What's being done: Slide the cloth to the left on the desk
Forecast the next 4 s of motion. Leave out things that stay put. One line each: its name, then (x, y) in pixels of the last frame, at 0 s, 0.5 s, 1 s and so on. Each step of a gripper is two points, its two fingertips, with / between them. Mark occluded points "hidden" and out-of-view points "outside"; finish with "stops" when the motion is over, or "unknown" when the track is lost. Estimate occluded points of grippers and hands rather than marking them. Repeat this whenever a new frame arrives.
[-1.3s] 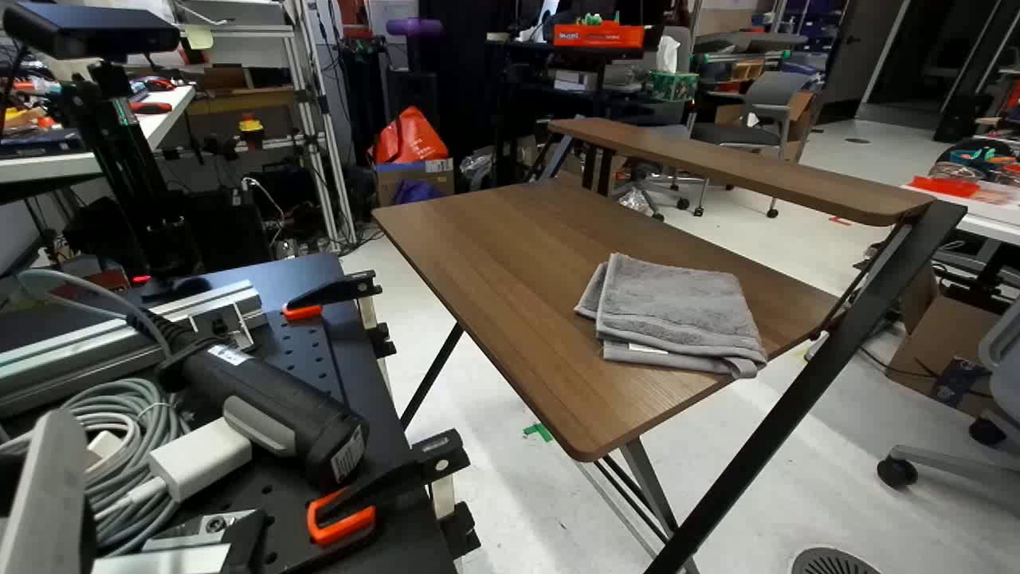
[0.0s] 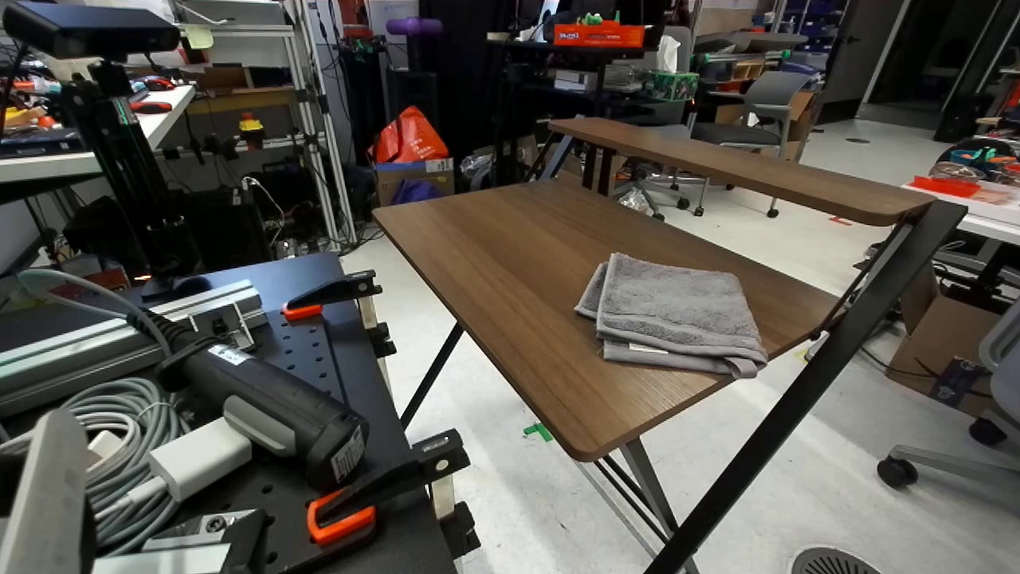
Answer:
folded gray cloth: (671, 314) (671, 314) (671, 314) (671, 314) (671, 314) (668, 314) (634, 300) (584, 284) (531, 267)
gripper: outside (636, 72)/(613, 75) (687, 226)/(672, 200) (685, 281)/(682, 251) (668, 314)/(672, 284) (657, 333)/(664, 301) (627, 328)/(628, 299) (574, 308)/(570, 285) (521, 290)/(516, 270)

